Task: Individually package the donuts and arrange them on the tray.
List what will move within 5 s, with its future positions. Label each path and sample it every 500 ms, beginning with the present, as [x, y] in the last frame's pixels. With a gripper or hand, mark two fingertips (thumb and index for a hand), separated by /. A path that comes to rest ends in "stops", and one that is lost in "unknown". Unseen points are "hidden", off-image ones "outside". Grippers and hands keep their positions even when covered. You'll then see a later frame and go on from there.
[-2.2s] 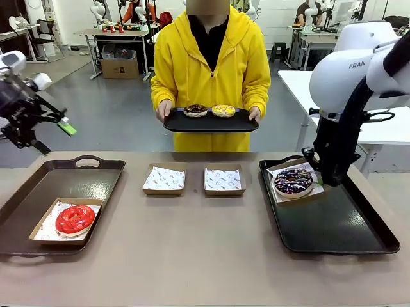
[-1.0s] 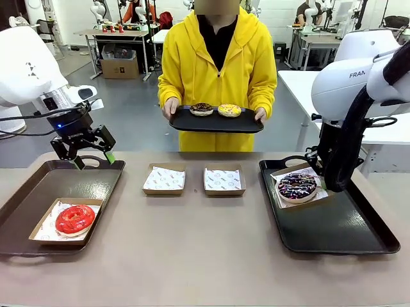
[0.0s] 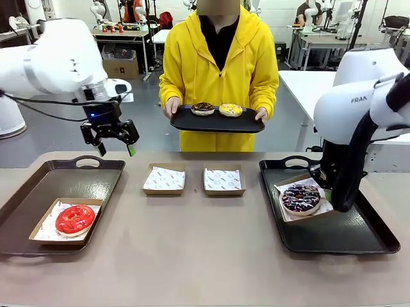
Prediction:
white-striped chocolate donut: [301, 200] [307, 213] [304, 214] [300, 216] [300, 216] [300, 217] [301, 218] stops
paper-lined cardboard box: [306, 198] [311, 212] [309, 213] [307, 215] [306, 215] [307, 216] [307, 218] stops
paper-lined cardboard box: [165, 179] [165, 179] [165, 179] [165, 179] [165, 179] [165, 179] [164, 179] [162, 179] [161, 179] [164, 165] [168, 143]
hand on the left: [174, 113]/[172, 120] [175, 112]/[173, 120] [175, 113]/[173, 120] [175, 113]/[173, 120] [175, 113]/[173, 120] [175, 113]/[173, 120] [175, 112]/[173, 120] [174, 112]/[172, 120] [174, 112]/[172, 120] [176, 110]/[171, 119] [181, 107]/[177, 115]
robot's left gripper: [132, 154]/[105, 155] [143, 159]/[117, 155] [148, 160]/[122, 157] [149, 166]/[123, 163] [152, 172]/[126, 170] [155, 175]/[131, 175] [152, 177]/[136, 178] [147, 179]/[143, 179] [145, 179]/[145, 179] [147, 168]/[147, 168] [150, 136]/[150, 136]
robot's right gripper: [331, 198]/[330, 198] [338, 211]/[337, 211] [333, 213]/[333, 213] [330, 217]/[329, 217] [330, 217]/[329, 217] [331, 217]/[329, 217] [337, 218]/[322, 217] [345, 216]/[314, 214] [348, 215]/[313, 212] [355, 194]/[324, 181] [399, 172]/[388, 142]

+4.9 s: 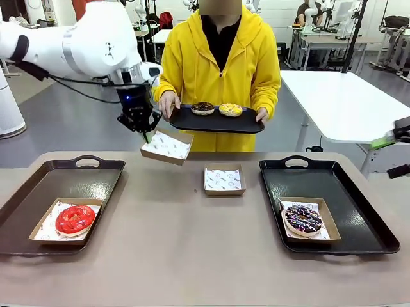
paper-lined cardboard box: [167, 146] [172, 133] [173, 133] [173, 132] [173, 133] [173, 133] [173, 134] [172, 133] [170, 133] [167, 132] [158, 133]
chocolate sprinkle donut: [202, 109] [202, 108] [199, 101] [193, 97] [185, 116] [175, 132] [174, 133] [174, 133] [172, 133] [170, 132] [162, 134]
yellow sprinkle donut: [231, 110] [231, 110] [231, 110] [231, 111] [230, 110] [229, 110] [226, 112] [221, 114] [222, 114] [223, 113] [225, 112]
small black tray: [217, 118] [217, 119] [217, 119] [217, 120] [217, 120] [217, 120] [213, 121] [207, 123] [208, 123] [210, 122] [212, 121]
hand on the left: [178, 107]/[169, 118] [191, 106]/[201, 105] [190, 102]/[201, 100] [184, 98]/[195, 96] [170, 118]/[182, 120] [163, 126]/[174, 129] [174, 104]/[185, 104] [164, 114]/[162, 122] [165, 114]/[162, 122] stops
hand on the right: [256, 120]/[263, 125] [256, 121]/[263, 125] [256, 121]/[262, 126] [256, 122]/[262, 126] [256, 121]/[263, 125] [256, 120]/[262, 125] [252, 122]/[258, 126] [246, 125]/[252, 129] [248, 124]/[254, 128] [249, 123]/[255, 127] [251, 122]/[257, 126]
robot's left gripper: [149, 141]/[149, 141] [154, 128]/[153, 128] [155, 127]/[154, 127] [155, 127]/[154, 128] [154, 128]/[154, 128] [154, 128]/[154, 128] [154, 128]/[154, 128] [154, 128]/[154, 128] [154, 128]/[154, 128] [154, 128]/[154, 128] [141, 124]/[141, 124]
robot's right gripper: [389, 174]/[374, 146] outside/[409, 153] outside outside outside outside outside outside outside outside [401, 195]/[390, 170]

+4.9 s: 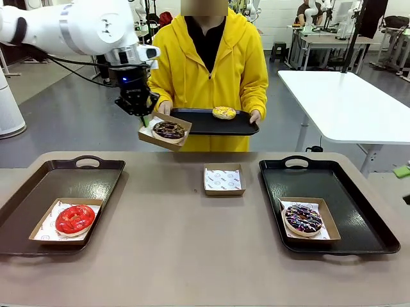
paper-lined cardboard box: [165, 131] [129, 140] [94, 149] [87, 152] [86, 153] [83, 155] [82, 163] [82, 163] [82, 162] [83, 164] [86, 167]
chocolate sprinkle donut: [168, 132] [134, 142] [100, 152] [93, 154] [92, 156] [90, 158] [90, 165] [90, 164] [90, 164] [90, 165] [92, 169]
yellow sprinkle donut: [224, 113] [229, 111] [234, 109] stops
small black tray: [211, 122] [216, 119] [221, 117] stops
hand on the left: [167, 114]/[164, 122] [173, 112]/[170, 119] [178, 110]/[175, 117] [179, 109]/[175, 117] [178, 109]/[175, 117] stops
hand on the right: [250, 122]/[256, 126] [255, 120]/[261, 125] [259, 119]/[266, 123] [259, 118]/[265, 122] [258, 117]/[265, 122] [258, 118]/[265, 122] [258, 118]/[265, 122] [258, 118]/[265, 123] outside outside outside
robot's left gripper: [149, 126]/[148, 126] [101, 127]/[100, 127] [73, 143]/[73, 143] [66, 148]/[66, 148] [67, 148]/[67, 148] [64, 151]/[64, 151] [64, 159]/[64, 159] [64, 157]/[64, 157] [64, 157]/[64, 157] [64, 158]/[64, 158] [68, 162]/[67, 162]
robot's right gripper: [409, 203]/[399, 178] [356, 163]/[334, 143] [312, 163]/[286, 148] [308, 161]/[282, 147] [307, 161]/[282, 147] [301, 148]/[273, 138] [264, 140]/[236, 138] [259, 151]/[232, 150] [253, 159]/[228, 156] [254, 159]/[229, 157] [255, 169]/[229, 167]

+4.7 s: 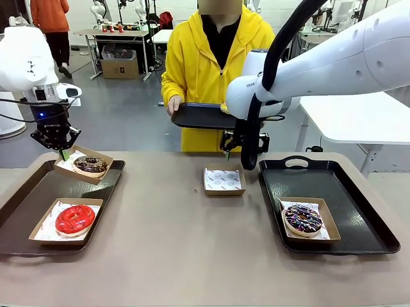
paper-lined cardboard box: [84, 164] [87, 169] [91, 173] [92, 175] [91, 179] stops
paper-lined cardboard box: [224, 180] [224, 180] [224, 180] [224, 180] [224, 180] [224, 180] [225, 172] [226, 153] [227, 134] [223, 130] [222, 130]
chocolate sprinkle donut: [90, 166] [94, 171] [97, 175] [99, 177] [97, 180] stops
hand on the left: [176, 110]/[172, 118] [176, 110]/[172, 118] [177, 110]/[173, 118] [177, 111]/[173, 118] [177, 111]/[173, 118] [176, 111]/[173, 118] [176, 109]/[174, 115] [178, 106]/[180, 106] [179, 103]/[185, 97] [215, 100]/[223, 96] [222, 108]/[231, 106]
robot's left gripper: [65, 160]/[65, 160] [69, 164]/[68, 164] [73, 168]/[73, 168] [75, 171]/[74, 171] [85, 170]/[64, 170] [85, 170]/[65, 171] [89, 168]/[63, 169] [64, 153]/[46, 167] [11, 154]/[4, 181] outside outside
robot's right gripper: [254, 162]/[228, 160] [256, 174]/[231, 173] [256, 178]/[231, 176] [256, 179]/[231, 177] [246, 182]/[239, 181] [245, 182]/[240, 181] [242, 181]/[241, 181] [243, 162]/[242, 162] [250, 131]/[250, 131] [244, 129]/[244, 129] [243, 128]/[243, 128]

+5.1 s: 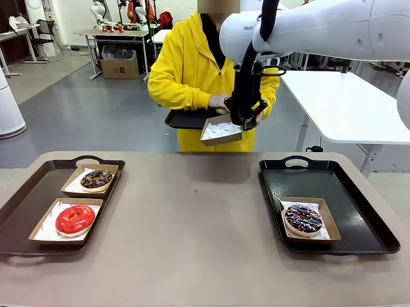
paper-lined cardboard box: [222, 130] [222, 130] [222, 130] [222, 131] [222, 131] [251, 130] [280, 129] [309, 128] [303, 150] [302, 152] [300, 158]
yellow sprinkle donut: [226, 107] [209, 100] [218, 128] [220, 130] [220, 130] [247, 130] [274, 129] [301, 129] [296, 152] [295, 154] [294, 160]
small black tray: [211, 118] [214, 118] [217, 120] [215, 122] [205, 124] [207, 124] [208, 124] [210, 123] [245, 114] [265, 102] [283, 98]
hand on the left: [221, 110]/[231, 109] [206, 106]/[218, 103] [212, 135]/[225, 133] [204, 131]/[215, 127] [160, 120]/[158, 132] [162, 121]/[160, 132] [164, 122]/[162, 132] [166, 123]/[164, 132] [211, 118]/[212, 126] [247, 107]/[248, 114] [278, 104]/[278, 112]
hand on the right: [252, 119]/[258, 123] [256, 118]/[260, 123] [256, 118]/[263, 125] [253, 119]/[260, 125] [246, 123]/[250, 129] [246, 121]/[252, 126] [246, 119]/[253, 124] [247, 118]/[254, 122] [271, 106]/[267, 109] [282, 92]/[277, 94] [290, 86]/[287, 89]
robot's right gripper: [243, 128]/[243, 128] [243, 128]/[243, 128] [243, 128]/[243, 128] [243, 128]/[243, 128] [243, 128]/[243, 128] [246, 124]/[246, 124] [293, 111]/[293, 111] [329, 127]/[329, 127] [322, 149]/[322, 149] [321, 153]/[320, 153] [321, 153]/[320, 153]

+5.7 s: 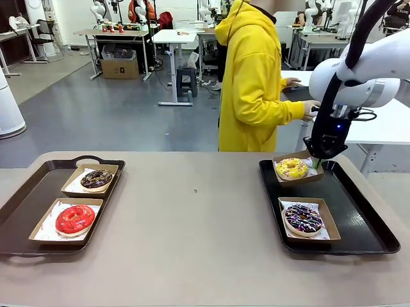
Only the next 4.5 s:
paper-lined cardboard box: [298, 168] [296, 173] [296, 177] stops
yellow sprinkle donut: [291, 169] [289, 174] [290, 177] stops
small black tray: [309, 95] [334, 109] [347, 113] stops
hand on the left: [320, 104]/[319, 113] [336, 117]/[341, 123] [351, 124]/[357, 128] [354, 125]/[359, 130] [352, 125]/[358, 130] [352, 125]/[357, 130] [352, 124]/[357, 130] [353, 124]/[359, 131] [355, 125]/[362, 131] [356, 125]/[363, 131]
hand on the right: [300, 81]/[302, 85] outside outside outside outside [324, 103]/[332, 98] stops
robot's right gripper: [316, 167]/[316, 167] [313, 174]/[313, 173] [319, 173]/[307, 171] [323, 172]/[303, 170] [328, 169]/[301, 166] [345, 168]/[320, 159] [379, 163]/[370, 144] [386, 179]/[387, 156] stops

